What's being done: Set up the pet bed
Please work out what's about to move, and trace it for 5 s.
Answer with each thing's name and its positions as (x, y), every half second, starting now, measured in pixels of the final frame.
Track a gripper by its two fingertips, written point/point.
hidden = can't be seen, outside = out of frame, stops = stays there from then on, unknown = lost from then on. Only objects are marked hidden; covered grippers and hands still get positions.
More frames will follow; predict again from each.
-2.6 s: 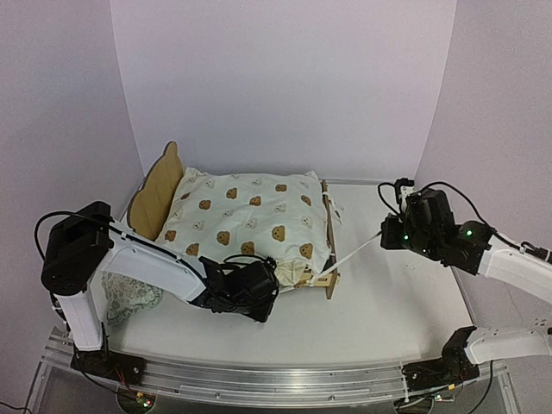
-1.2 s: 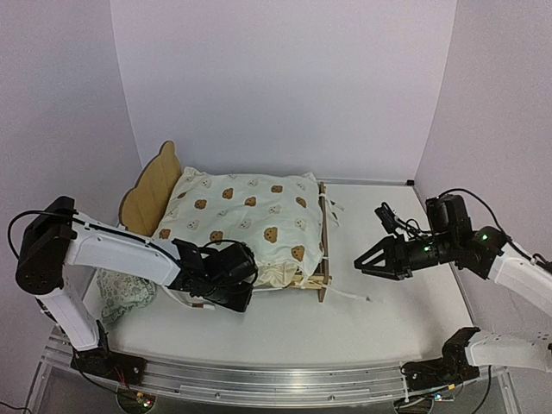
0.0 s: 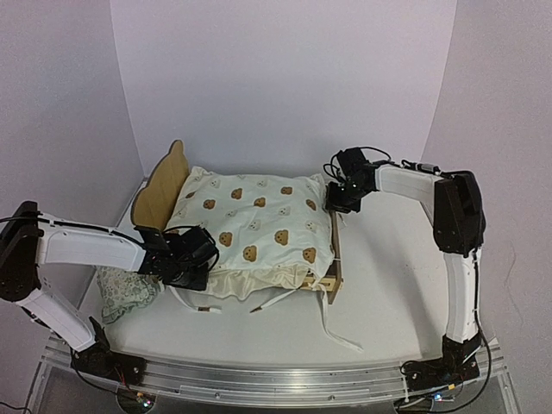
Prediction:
wooden pet bed frame: (235, 231) (251, 230) (257, 229) (255, 230) (265, 234) (270, 238) (266, 242) (263, 245) (259, 244) (259, 242) (279, 231)
cream bear-print mattress with ties: (250, 230) (262, 232) (267, 234) (264, 234) (269, 238) (271, 243) (266, 248) (261, 252) (258, 251) (259, 249) (277, 237)
robot's left gripper: (188, 275)/(200, 277) (184, 261)/(194, 263) (182, 259)/(192, 260) (185, 263)/(195, 263) (190, 257)/(199, 259) (180, 231)/(189, 233) (180, 220)/(192, 223) (162, 211)/(187, 214) (152, 213)/(177, 211) (156, 220)/(181, 218) (159, 223)/(181, 221)
robot's right gripper: (328, 208)/(332, 210) (340, 246)/(356, 250) (359, 199)/(379, 204) (346, 215)/(352, 215) (355, 237)/(360, 238) (326, 305)/(333, 304) (342, 250)/(368, 239) (345, 170)/(369, 157) (336, 162)/(344, 157) (340, 162)/(341, 160) (371, 171)/(374, 169)

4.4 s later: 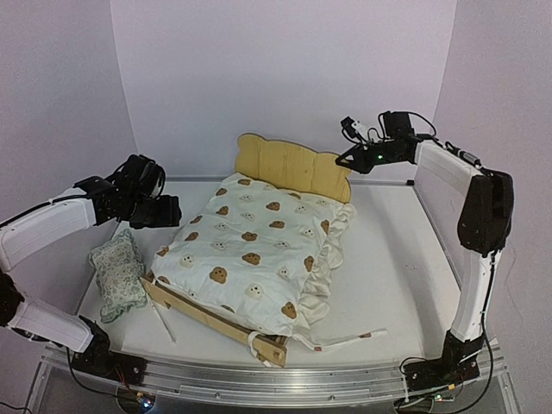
wooden pet bed frame: (256, 244) (272, 233) (306, 230) (317, 237) stops
cream bear-print mattress with ties: (255, 251) (272, 239) (299, 236) (307, 242) (306, 245) (306, 245) (306, 245) (306, 245) (306, 245) (314, 245) (323, 243)
robot's left gripper: (155, 217)/(180, 215) (160, 221)/(183, 220) (157, 247)/(176, 245) (186, 252)/(202, 251) (179, 244)/(196, 243) (163, 246)/(186, 243) (151, 251)/(184, 246) (150, 253)/(182, 247) (150, 252)/(181, 246) (166, 250)/(192, 248) (209, 251)/(230, 258)
robot's right gripper: (339, 162)/(341, 161) (363, 168)/(366, 166) (409, 195)/(412, 194) (421, 222)/(424, 222) (420, 184)/(435, 193) (329, 178)/(345, 182) (236, 268)/(256, 251) (221, 285)/(240, 264) (238, 268)/(240, 266) (257, 248)/(257, 248) (286, 235)/(286, 235)

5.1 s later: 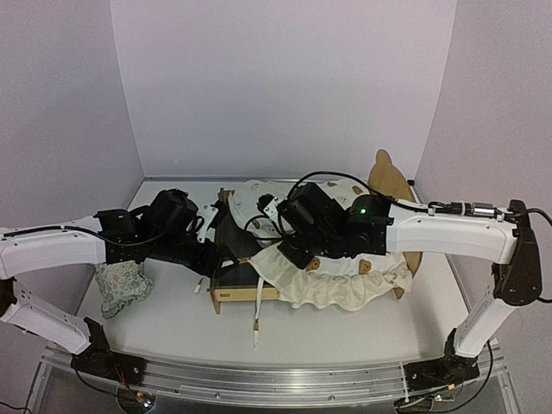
robot's left gripper: (216, 255)/(237, 263) (221, 262)/(239, 272) (243, 272)/(244, 272) (269, 265)/(269, 265) (279, 261)/(279, 261) (280, 264)/(280, 264) (286, 274)/(286, 274) (269, 280)/(273, 283) (248, 279)/(265, 287) (203, 285)/(225, 291) (215, 285)/(226, 288)
robot's right gripper: (290, 237)/(290, 237) (302, 231)/(302, 231) (305, 230)/(305, 230) (306, 229)/(306, 229) (307, 229)/(307, 229) (307, 229)/(307, 229) (307, 230)/(307, 230) (304, 234)/(304, 234) (301, 237)/(301, 237) (300, 250)/(301, 249) (307, 269)/(312, 265)

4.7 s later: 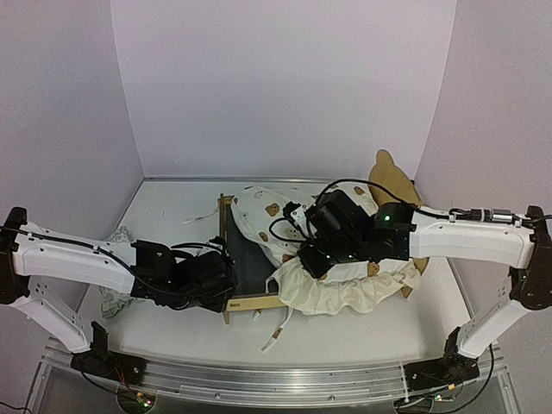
cream bear-print mattress with ties: (329, 246) (314, 248) stops
robot's left gripper: (206, 285)/(227, 292) (215, 280)/(223, 282) (214, 279)/(233, 286) (218, 318)/(243, 333) (238, 317)/(258, 327) (256, 313)/(256, 313) (251, 291)/(251, 291) (255, 286)/(255, 286) stops
robot's right gripper: (302, 255)/(303, 254) (309, 273)/(314, 270) (293, 309)/(301, 302) (311, 309)/(319, 302) (313, 309)/(321, 303) (305, 317)/(312, 310) (278, 358)/(282, 348) (258, 346)/(265, 337) (250, 318)/(261, 311) (246, 316)/(260, 308) (247, 314)/(262, 307)

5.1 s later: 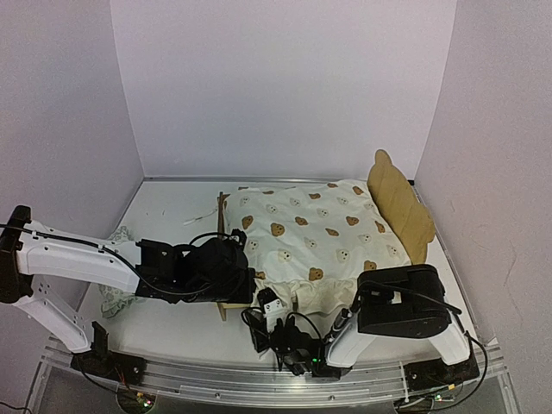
cream bear-print mattress with ties: (315, 247) (314, 247) (314, 247) (313, 248) (312, 248) (309, 243) (308, 238) stops
robot's left gripper: (254, 285)/(254, 285) (252, 285)/(252, 285) (240, 282)/(242, 282) (210, 284)/(233, 285) (211, 287)/(226, 287) (209, 268)/(211, 268) (207, 255)/(214, 256) (185, 263)/(211, 264) (197, 294)/(218, 298) (208, 325)/(225, 330) (215, 340)/(231, 345)
robot's right gripper: (247, 312)/(261, 306) (254, 308)/(254, 308) (250, 336)/(250, 336) (240, 365)/(240, 365) (232, 377)/(232, 377) (223, 367)/(223, 367) (221, 355)/(226, 349) (239, 330)/(249, 321) (245, 333)/(255, 325) (247, 338)/(255, 331) (271, 339)/(279, 332)

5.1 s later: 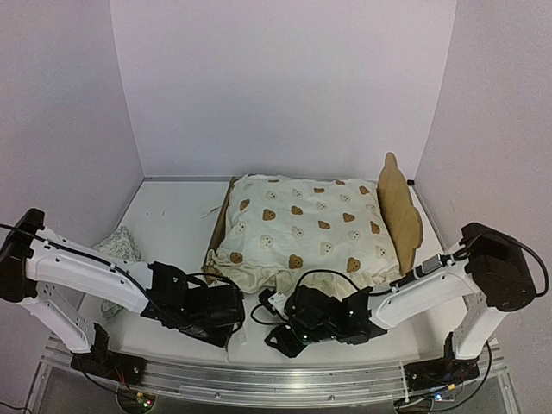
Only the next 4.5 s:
robot's left gripper: (212, 329)/(230, 335) (190, 293)/(208, 294) (189, 289)/(207, 290) (200, 290)/(216, 290) (209, 286)/(225, 285) (217, 283)/(228, 283) (228, 280)/(228, 280) (221, 283)/(221, 283) (219, 284)/(219, 284) (216, 285)/(216, 285)
robot's right gripper: (266, 342)/(274, 335) (221, 356)/(232, 348) (223, 352)/(225, 350) (240, 339)/(240, 339) (253, 319)/(253, 319) (257, 313)/(257, 313) (257, 311)/(257, 311) (243, 293)/(243, 293) (233, 291)/(233, 291) (229, 285)/(229, 285)

